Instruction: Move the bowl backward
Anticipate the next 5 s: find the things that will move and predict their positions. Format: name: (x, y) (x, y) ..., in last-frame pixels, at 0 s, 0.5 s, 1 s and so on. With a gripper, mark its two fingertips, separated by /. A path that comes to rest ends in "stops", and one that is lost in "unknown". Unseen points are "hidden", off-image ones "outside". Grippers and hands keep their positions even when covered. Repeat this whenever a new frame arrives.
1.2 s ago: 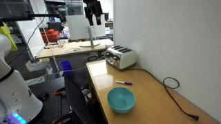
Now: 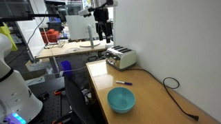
teal bowl: (121, 100) (121, 100) (121, 100) (121, 100) (123, 99) (128, 95) (133, 92) (140, 89) (146, 88) (147, 89) (147, 91)
gripper: (109, 43)/(102, 40) (106, 69)/(101, 63) (110, 83)/(106, 76) (115, 93)/(110, 85) (117, 93)/(115, 89) (117, 91)/(117, 90) (125, 82)/(125, 82) (131, 77)/(131, 77) (136, 81)/(136, 81) (137, 84)/(136, 84) (141, 83)/(134, 81)

